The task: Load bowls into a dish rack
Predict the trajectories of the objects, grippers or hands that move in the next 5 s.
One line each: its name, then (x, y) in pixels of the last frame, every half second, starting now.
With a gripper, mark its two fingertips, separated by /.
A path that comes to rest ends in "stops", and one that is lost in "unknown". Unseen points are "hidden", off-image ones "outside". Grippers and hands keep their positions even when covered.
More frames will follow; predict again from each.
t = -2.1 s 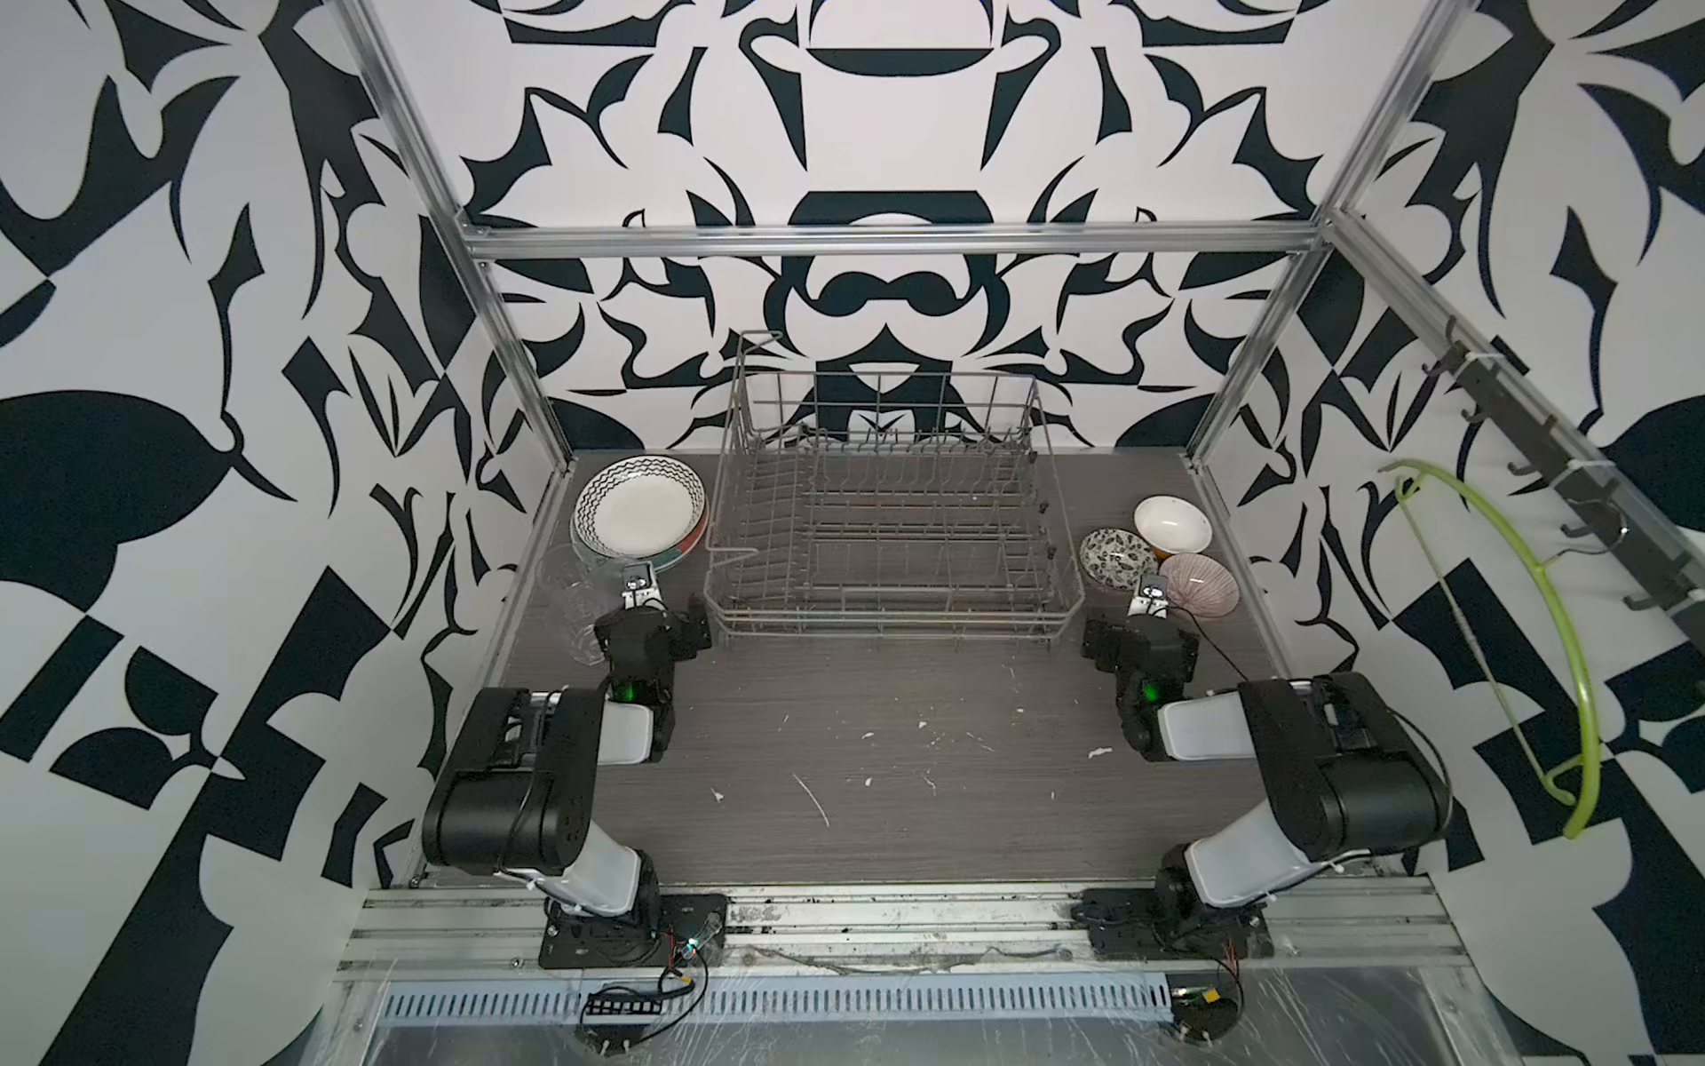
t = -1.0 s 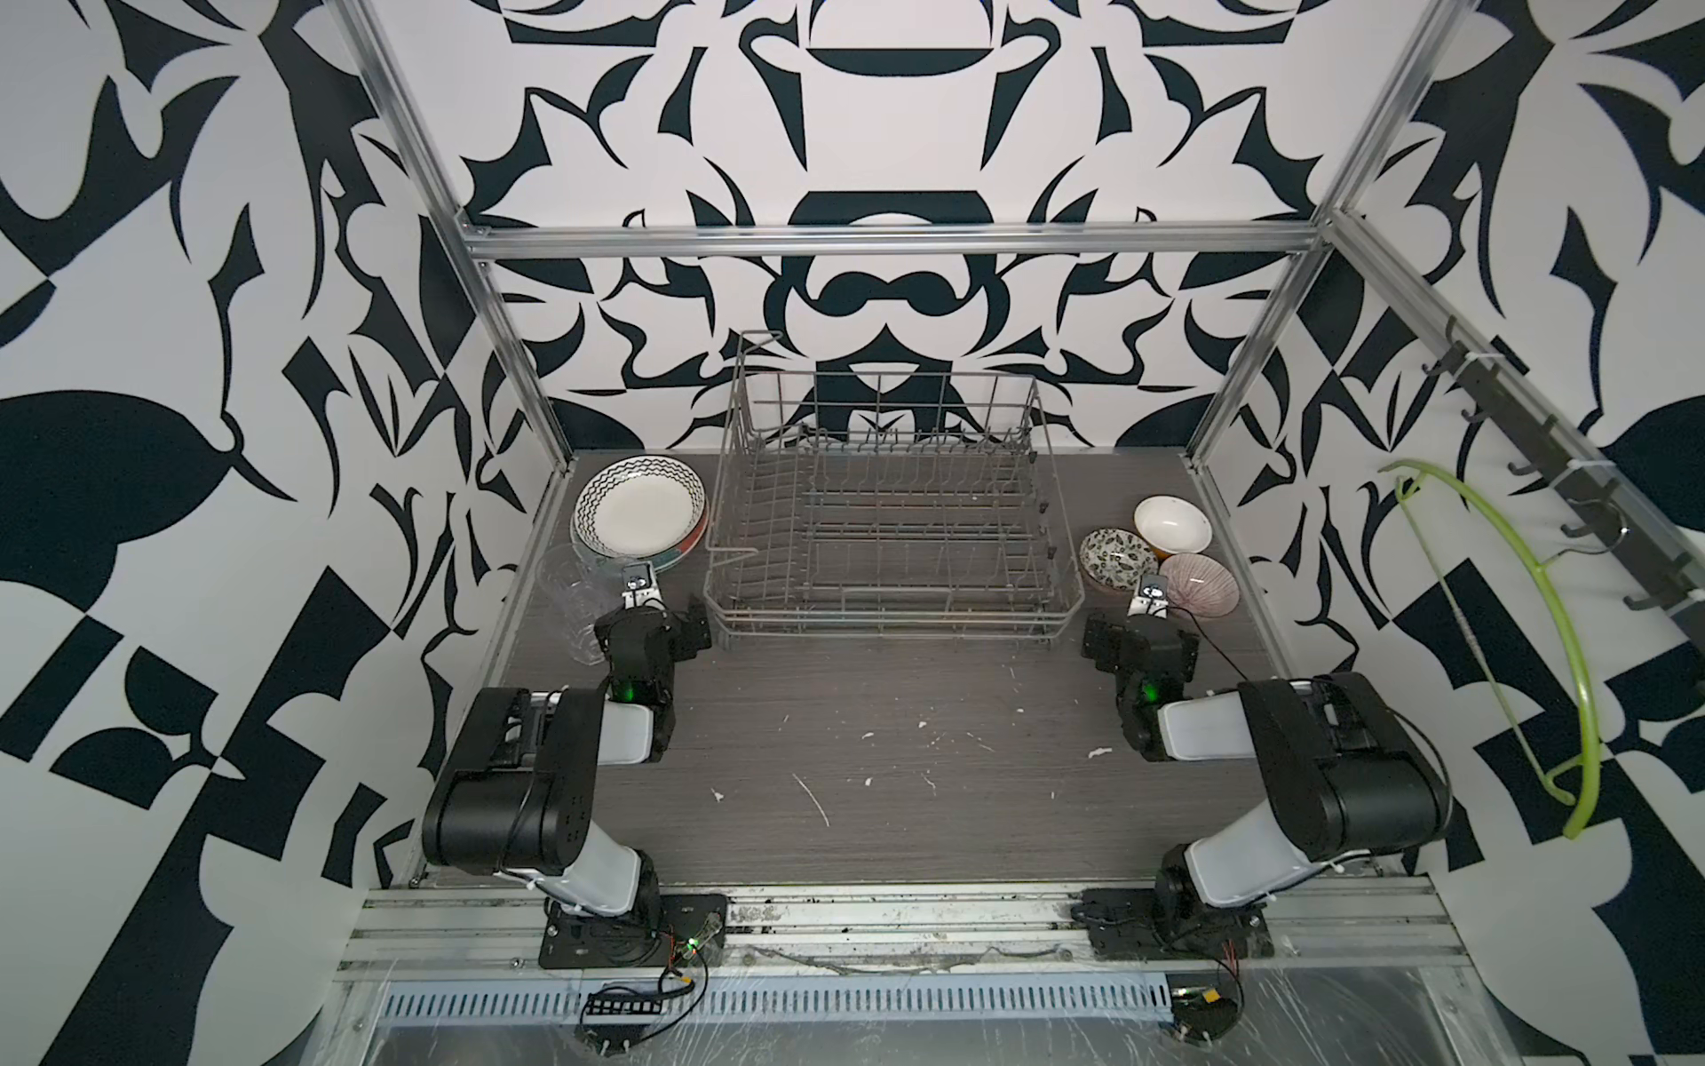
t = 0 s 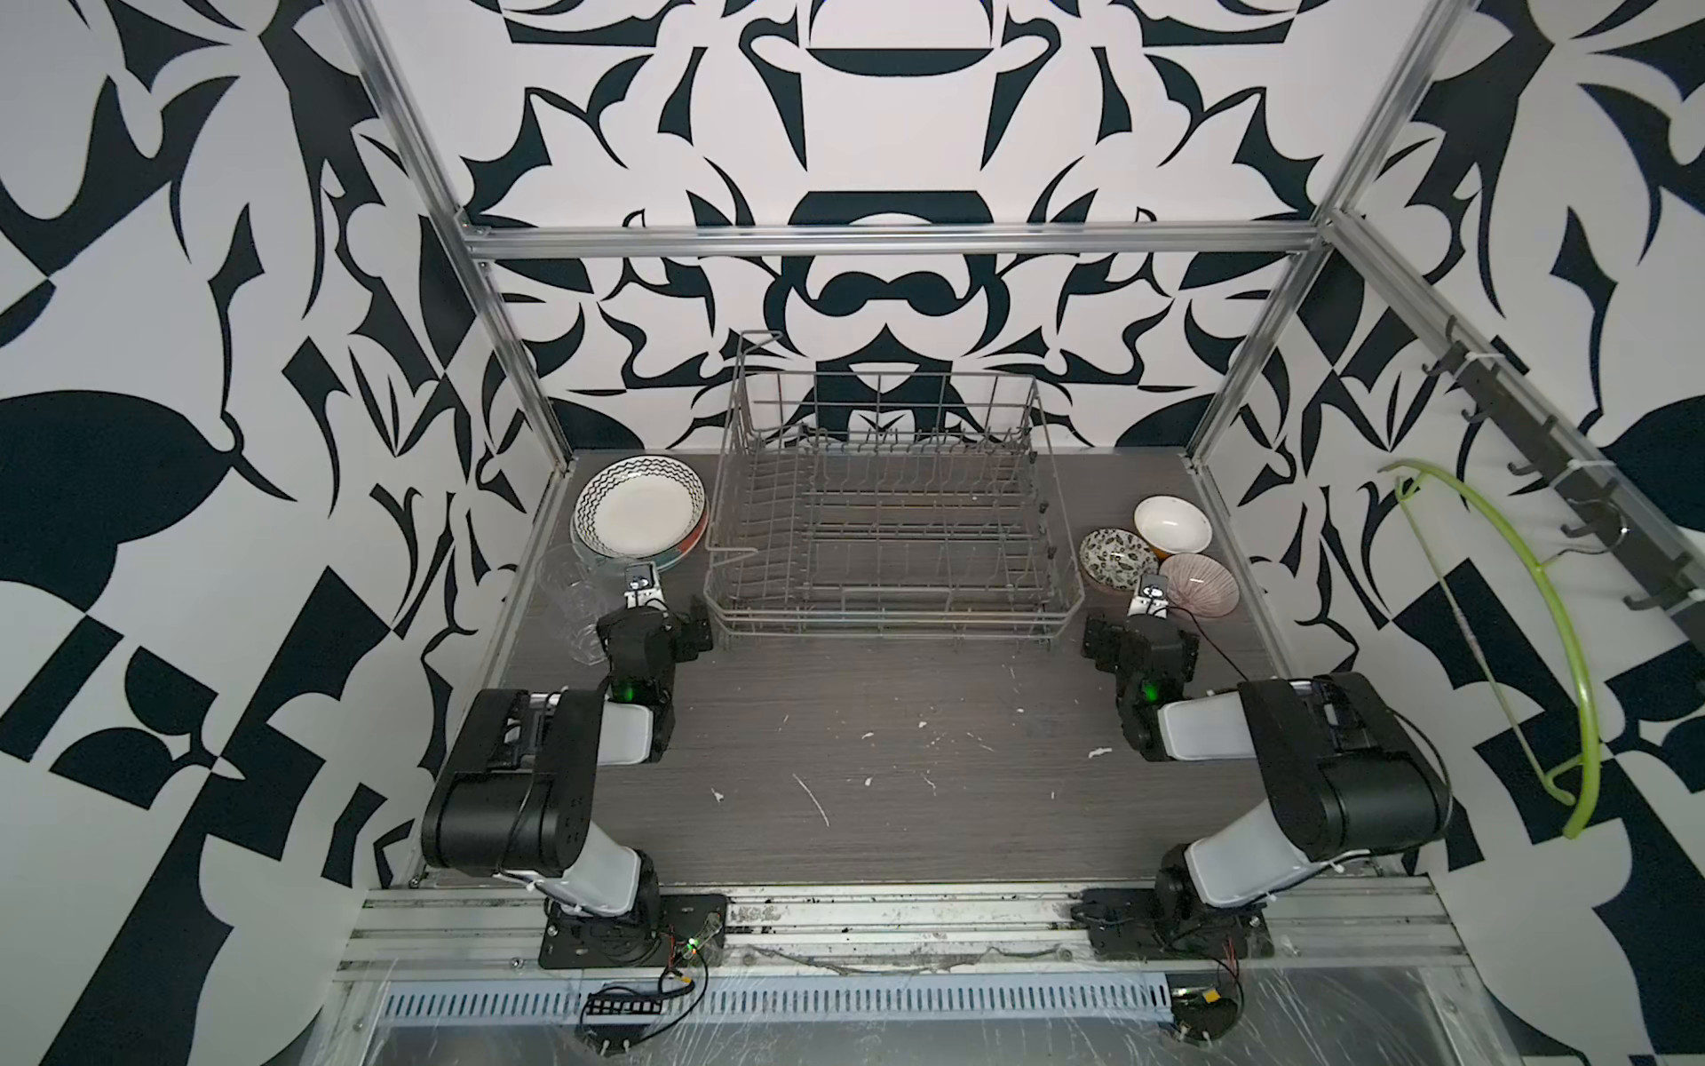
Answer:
robot's left gripper: (626, 608)/(692, 598) (626, 591)/(696, 585) (618, 583)/(695, 580) (604, 447)/(690, 438) (661, 446)/(733, 442) (707, 428)/(773, 407) (707, 474)/(753, 462) (720, 484)/(740, 479) stops
robot's right gripper: (1099, 612)/(1166, 626) (1099, 606)/(1167, 619) (1134, 525)/(1213, 541) (1025, 522)/(1080, 525) (1011, 518)/(1071, 520) (1025, 517)/(1093, 522) (1052, 518)/(1103, 524) (1053, 515)/(1095, 521) (1056, 523)/(1073, 525) (1053, 527)/(1071, 530) (1066, 522)/(1088, 526)

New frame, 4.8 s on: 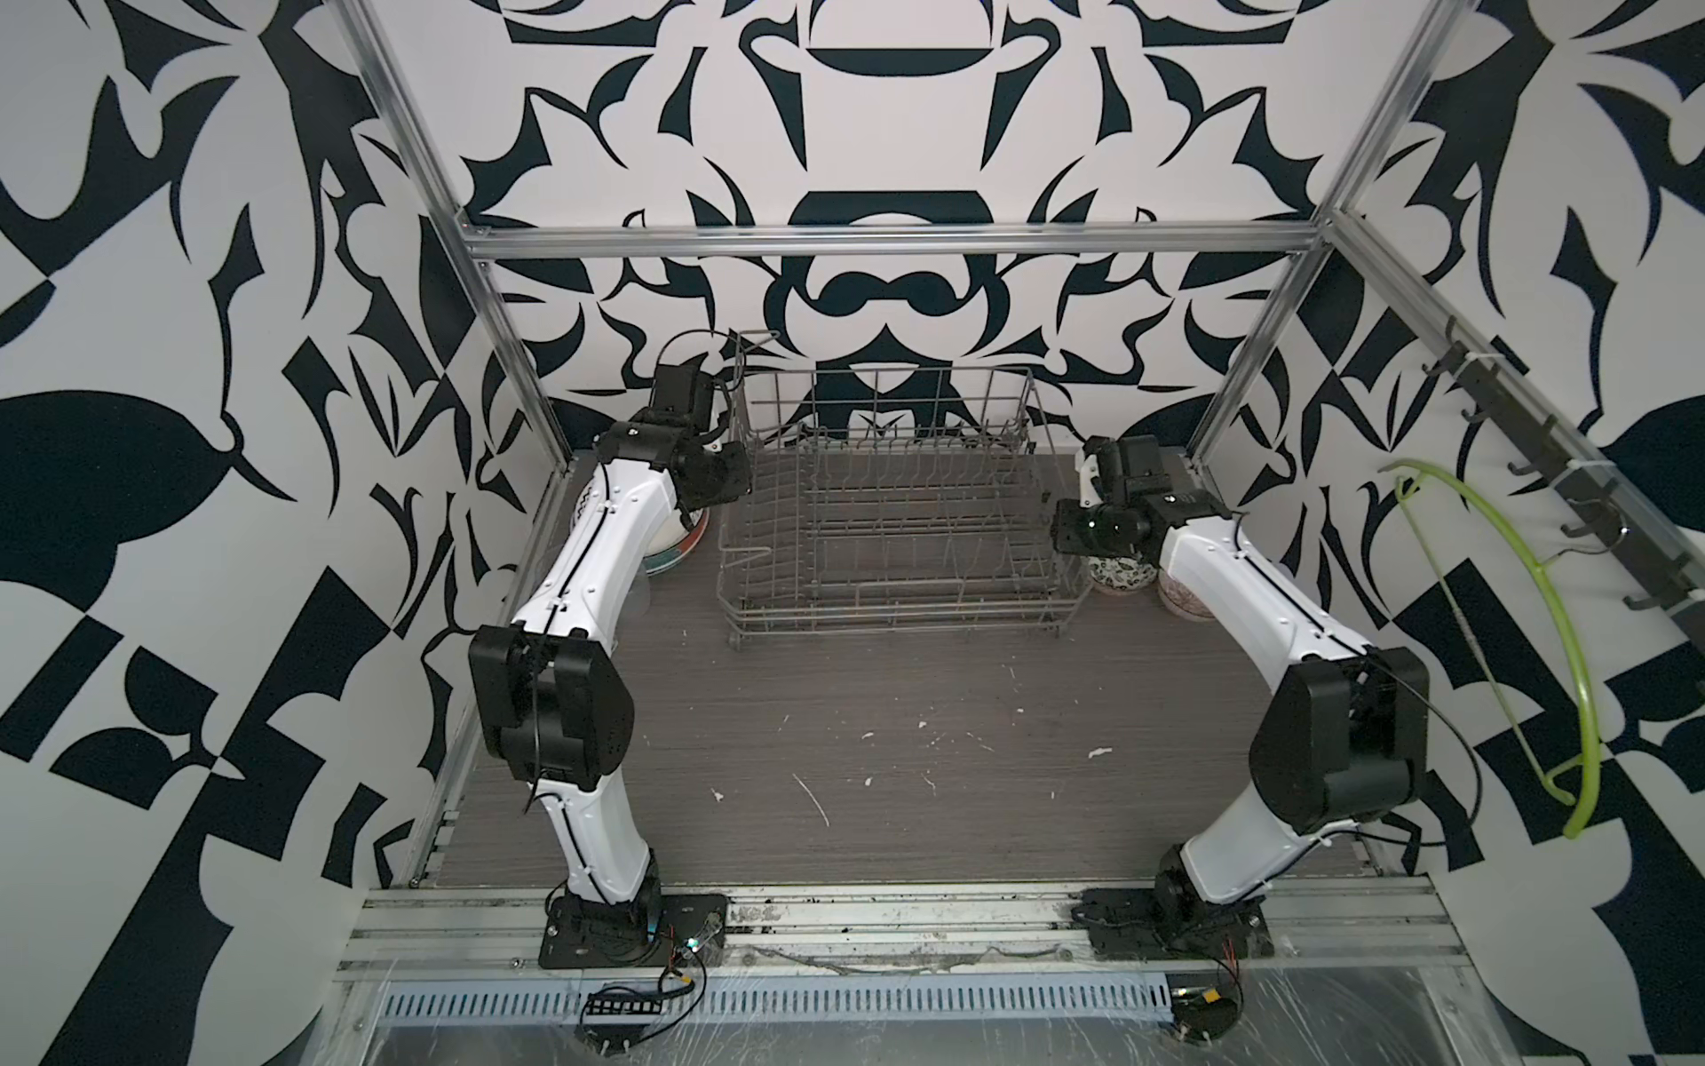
wire dish rack: (895, 514) (895, 514) (895, 514) (895, 514) (897, 529) (904, 563) (921, 596) (924, 607) stops
robot's left gripper: (731, 484)/(736, 484) (731, 485)/(736, 484) (731, 485)/(737, 484) (732, 485)/(737, 484) (733, 498)/(737, 497) (731, 552)/(735, 550) (738, 589)/(743, 587) (738, 601)/(746, 599) (723, 613)/(741, 608) (687, 617)/(742, 600) (665, 595)/(746, 577)
robot's right gripper: (1052, 526)/(1072, 529) (1078, 523)/(1099, 527) (1072, 524)/(1092, 528) (1069, 534)/(1073, 535) (1073, 545)/(1078, 546) (1089, 583)/(1094, 584) (1112, 643)/(1117, 644) (1118, 653)/(1123, 654) (1112, 653)/(1117, 654) (1109, 644)/(1128, 649) (1126, 605)/(1164, 616)

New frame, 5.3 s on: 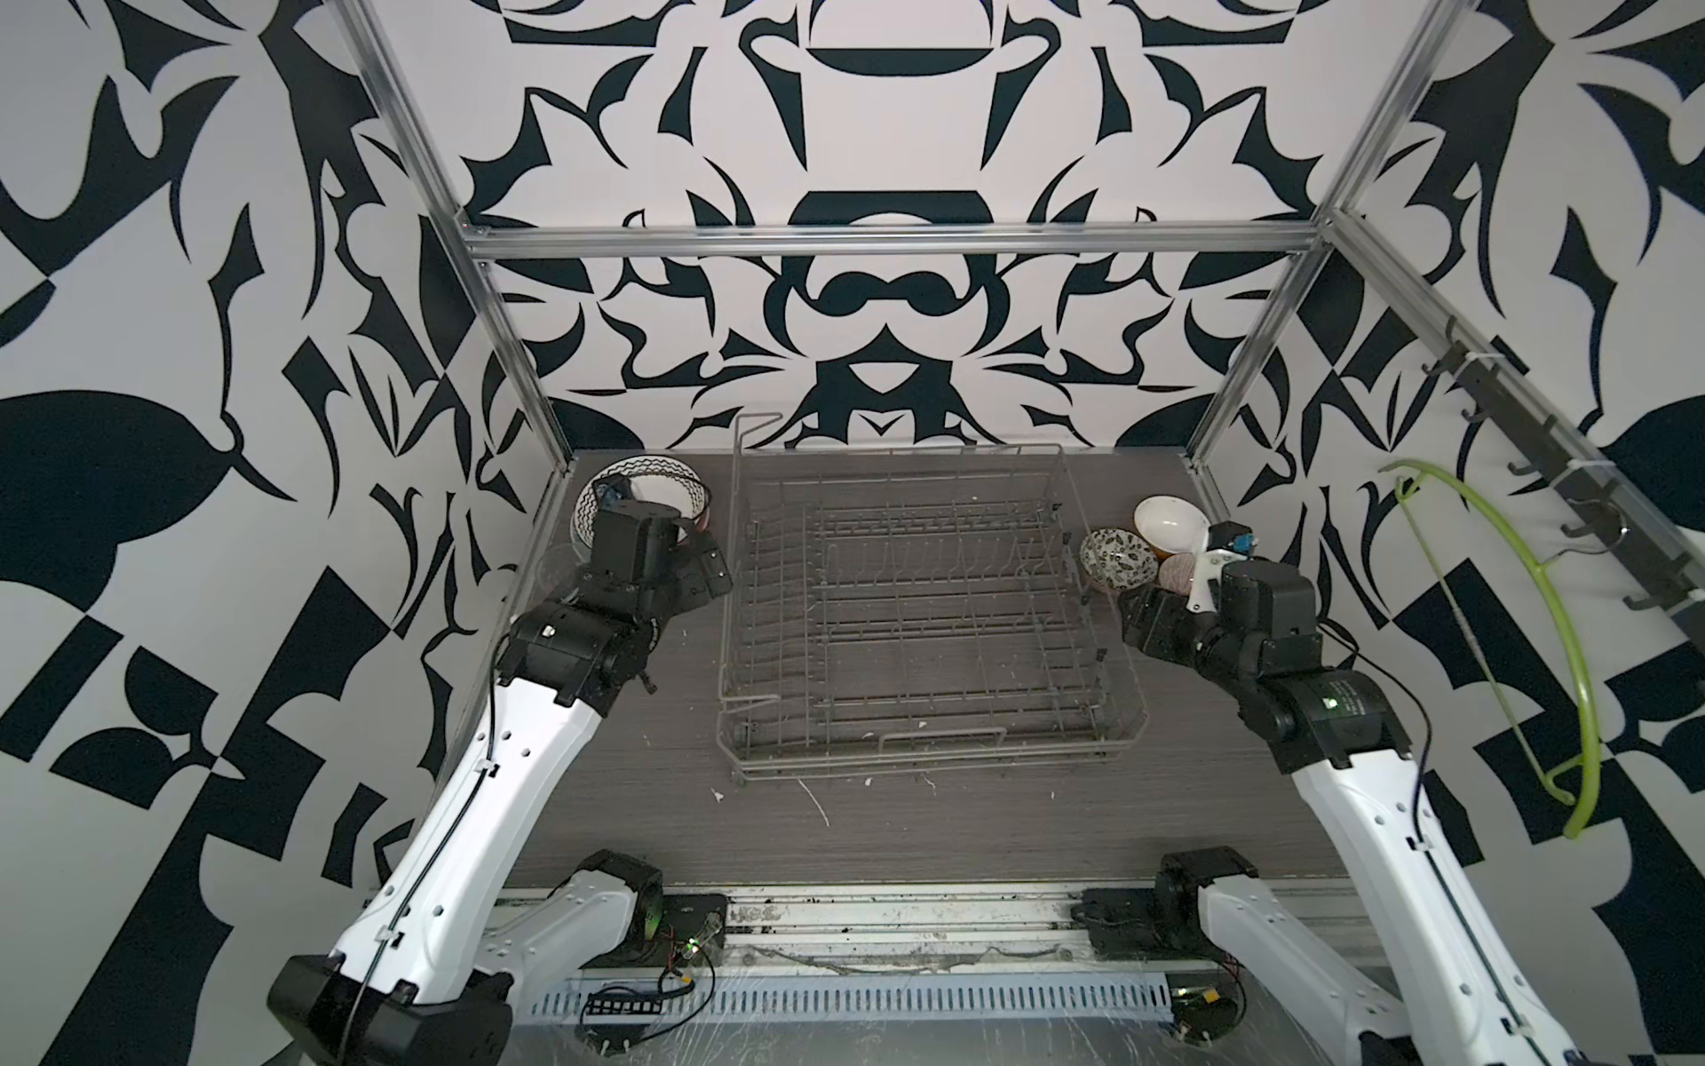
clear faceted tumbler: (575, 592) hidden (575, 592) (575, 592) (575, 592) (575, 591) (571, 587) (556, 546) (603, 479) (773, 435) (950, 439)
robot's left gripper: (631, 574)/(710, 548) (555, 594)/(597, 556) (502, 595)/(533, 559) (518, 585)/(542, 557) (537, 593)/(554, 574) (546, 595)/(552, 589) (541, 593)/(544, 590) (515, 566)/(518, 562) (582, 485)/(587, 481) (748, 444)/(753, 441) (932, 447)/(935, 444)
robot's right gripper: (1116, 594)/(1163, 609) (1089, 586)/(1121, 596) (1083, 591)/(1114, 598) (1066, 590)/(1095, 596) (1067, 589)/(1095, 595) (1068, 589)/(1096, 595) (1068, 589)/(1096, 595) (1068, 589)/(1096, 595) (1056, 586)/(1098, 595) (1041, 557)/(1078, 568) (1071, 498)/(1083, 501)

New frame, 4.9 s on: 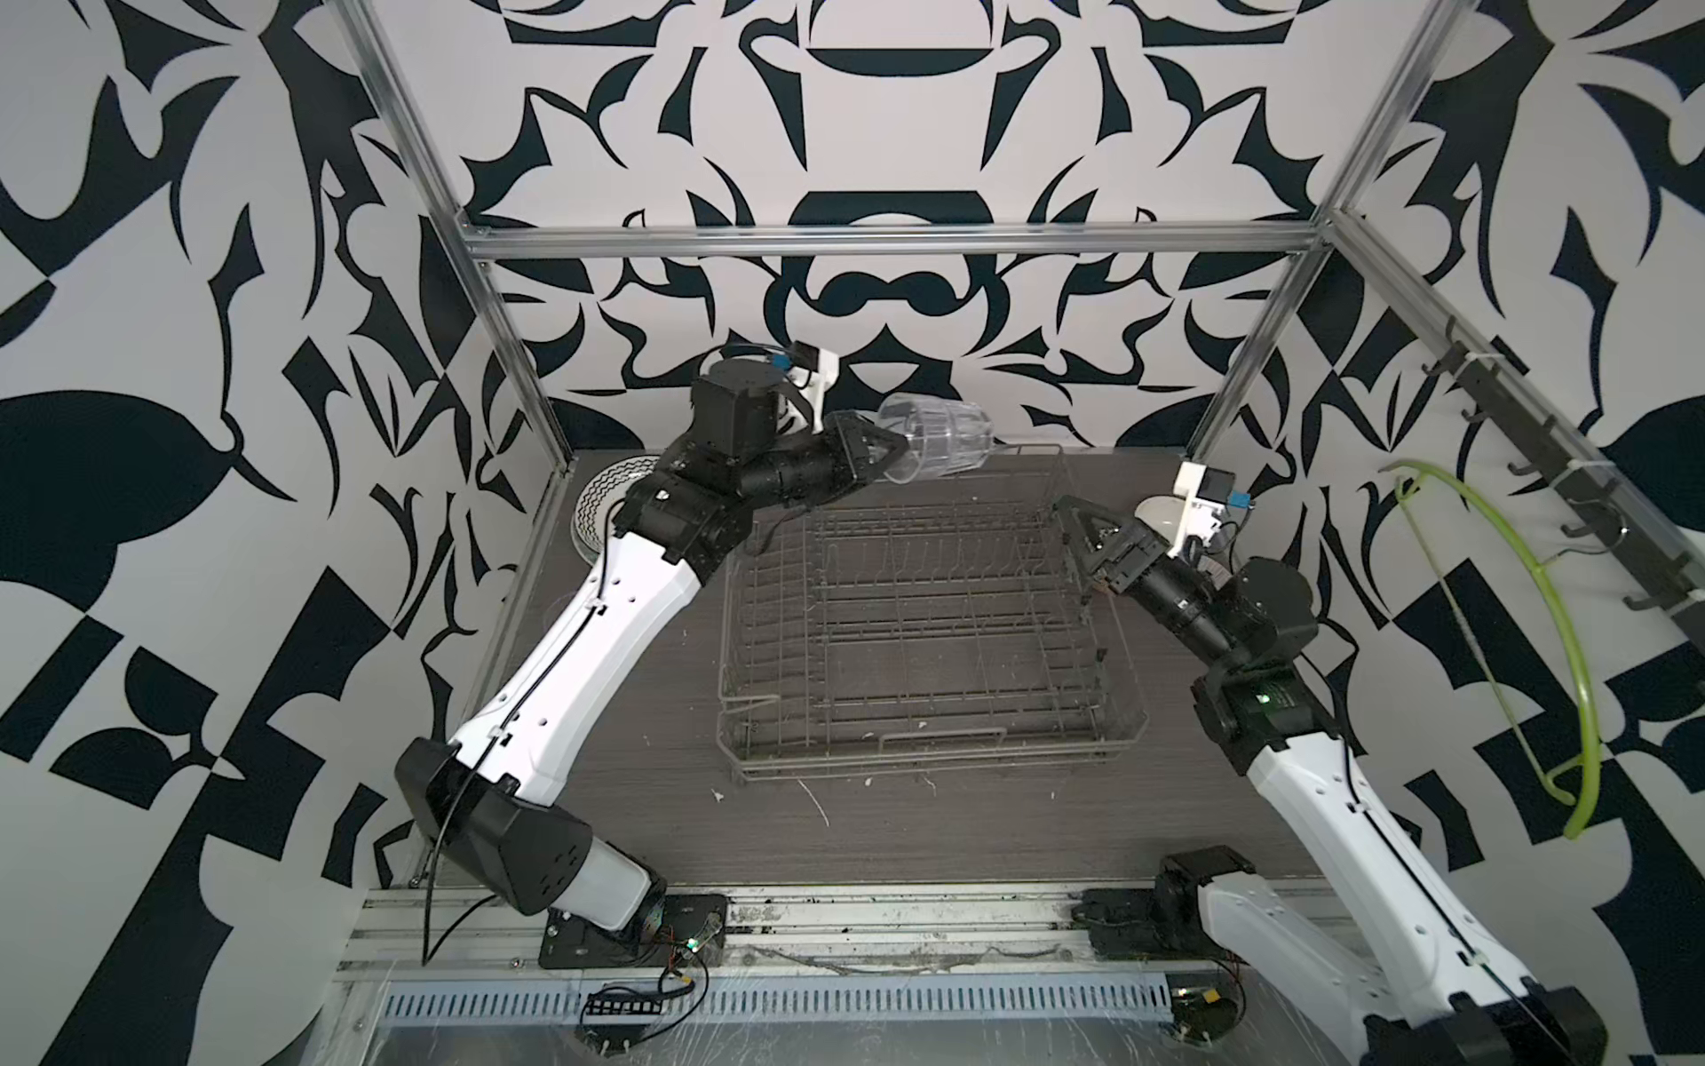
clear faceted tumbler: (932, 437) (1018, 448) (1082, 462) (1107, 476) (1099, 477) (1082, 482) (1063, 488) (935, 562) (847, 608) (803, 615) (763, 668)
robot's left gripper: (897, 446)/(900, 444) (990, 458)/(993, 455) (1061, 479)/(1062, 477) (1088, 481)/(1088, 479) (1087, 478)/(1087, 476) (1044, 503)/(1049, 488) (872, 522)/(907, 512) (757, 581)/(799, 568) (690, 594)/(736, 577) (686, 604)/(734, 587) (678, 617)/(727, 598)
robot's right gripper: (1062, 505)/(1078, 511) (1115, 487)/(1107, 472) (1115, 478)/(1102, 456) (1119, 468)/(1108, 448) (1113, 460)/(1105, 445) (1092, 464)/(1100, 445) (1051, 467)/(1076, 451) (906, 548)/(937, 522) (807, 615)/(840, 579) (761, 620)/(790, 584) (728, 680)/(755, 642)

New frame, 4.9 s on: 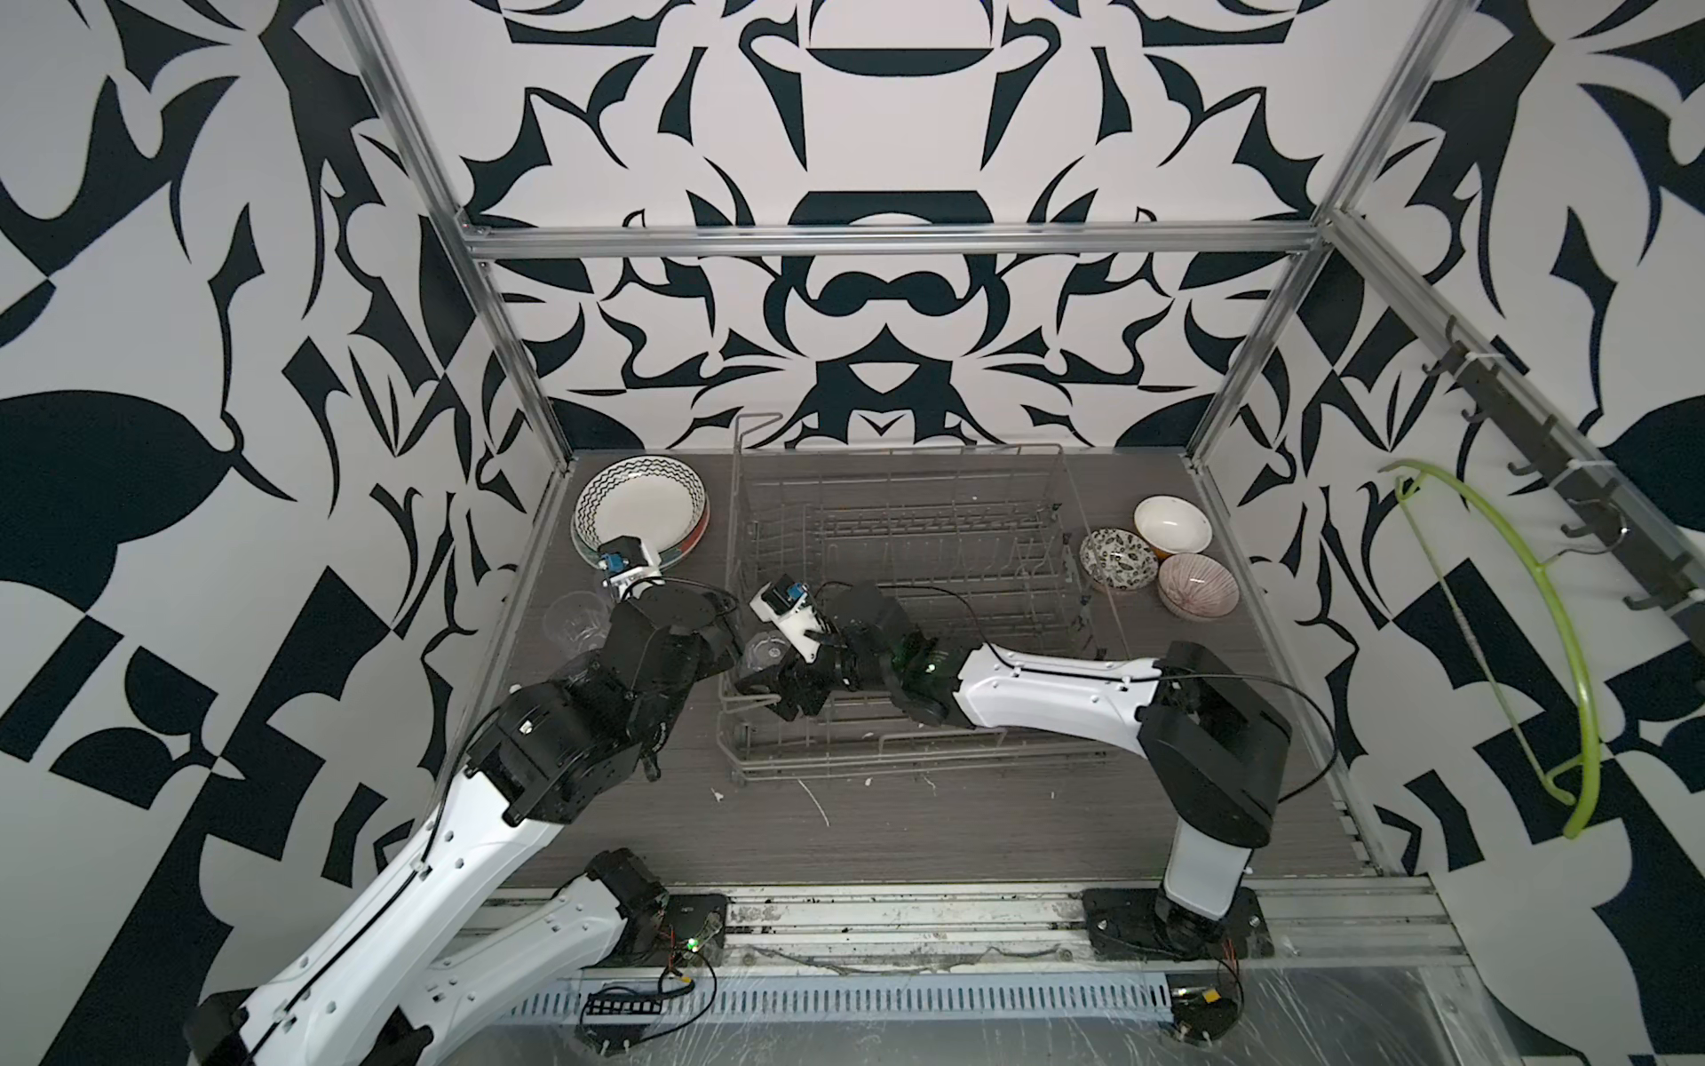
clear faceted tumbler: (583, 629) (583, 629) (583, 629) (583, 629) (583, 629) hidden (583, 629) (584, 629) (589, 627) (598, 619) (601, 592)
robot's left gripper: (678, 615)/(728, 597) (676, 617)/(726, 598) (674, 620)/(726, 601) (677, 620)/(731, 600) (656, 622)/(715, 599) (574, 635)/(621, 597) (567, 656)/(597, 617) (547, 661)/(573, 623) (559, 656)/(579, 627) (572, 644)/(575, 640) (559, 624)/(562, 620)
robot's right gripper: (732, 676)/(758, 639) (725, 695)/(753, 657) (729, 695)/(758, 657) (730, 698)/(763, 653) (746, 696)/(780, 649) (803, 676)/(842, 626) (871, 672)/(915, 630) (898, 684)/(944, 645) (908, 681)/(954, 643) stops

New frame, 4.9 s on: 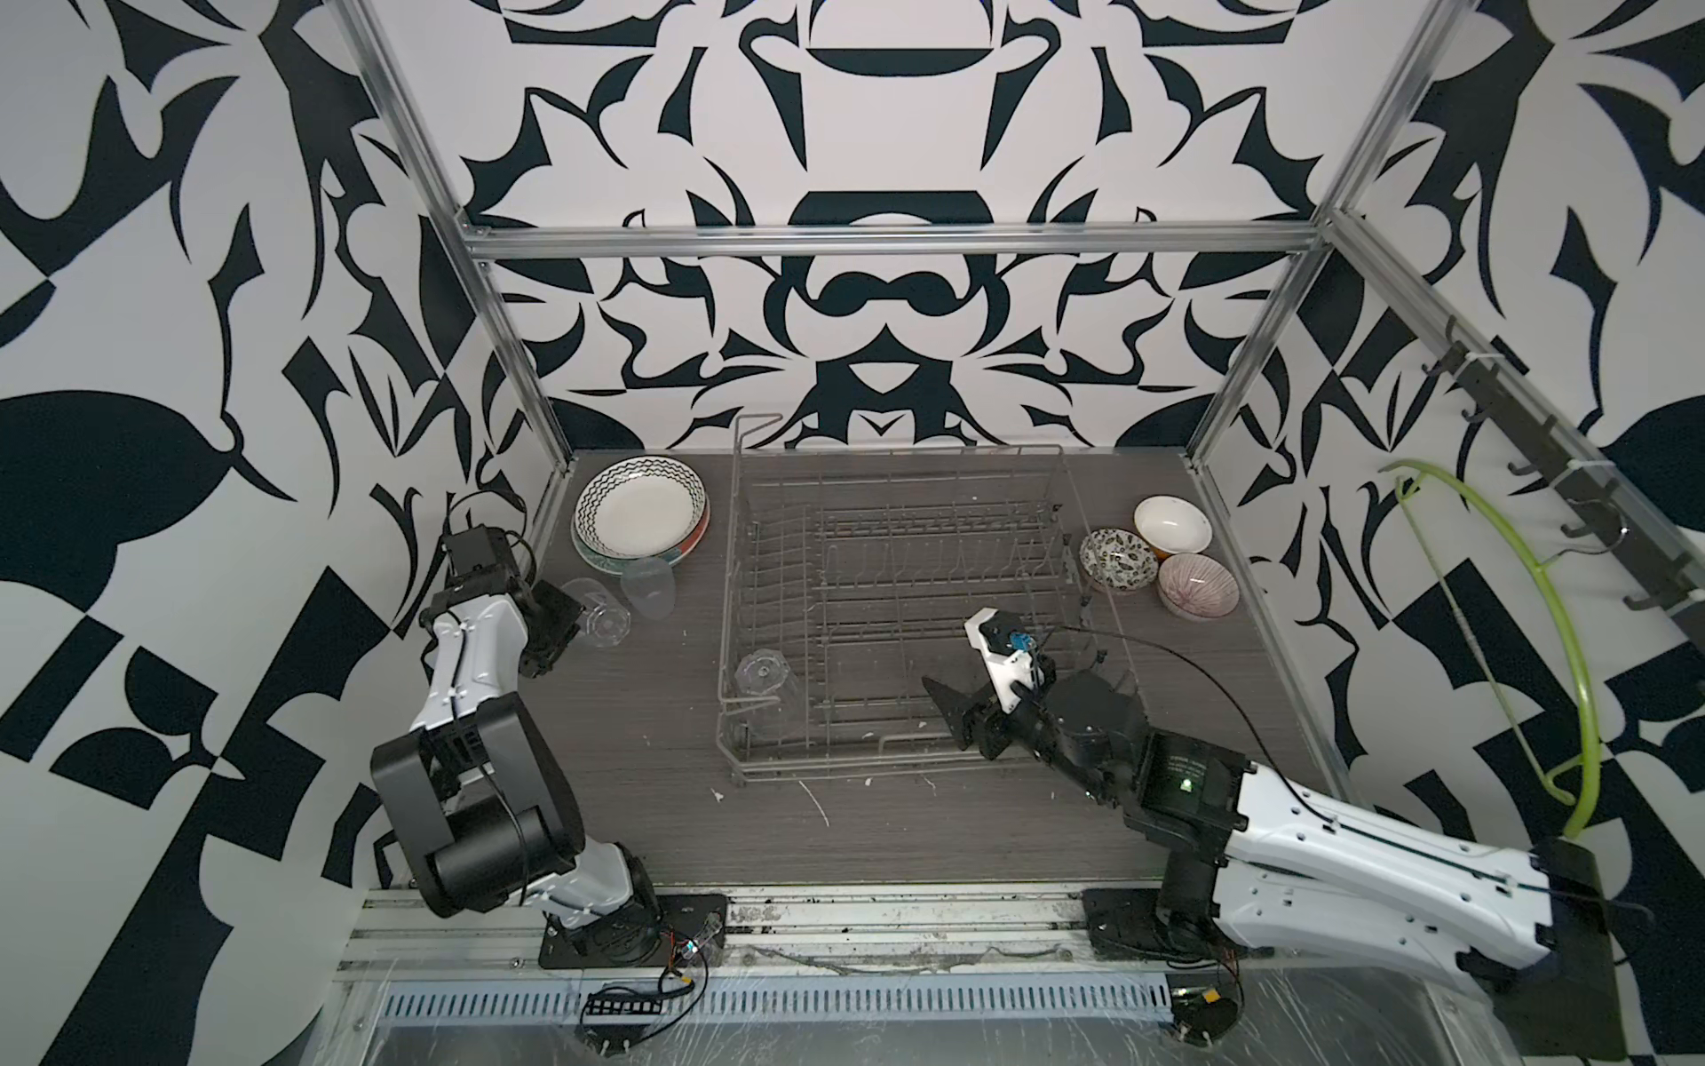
clear faceted tumbler: (594, 613) (631, 509) (826, 485) (916, 469) (975, 512) (991, 517) (1028, 544) (1033, 546) (1022, 546) (990, 542) (996, 509)
robot's left gripper: (564, 637)/(567, 632) (599, 531)/(602, 527) (789, 496)/(792, 494) (885, 476)/(886, 474) (954, 502)/(953, 503) (974, 512)/(973, 512) (1013, 534)/(1012, 534) (1019, 537)/(1017, 538) (1026, 534)/(1017, 537) (983, 534)/(976, 534) (912, 537)/(931, 527)
robot's right gripper: (915, 680)/(962, 642) (909, 682)/(967, 636) (934, 617)/(989, 567) (1003, 614)/(1028, 548) (1049, 589)/(1076, 525) (990, 565)/(1015, 504) (1012, 561)/(1036, 494) (1025, 556)/(1044, 498) (1013, 559)/(1033, 496) (964, 546)/(992, 492) (967, 507)/(1000, 453)

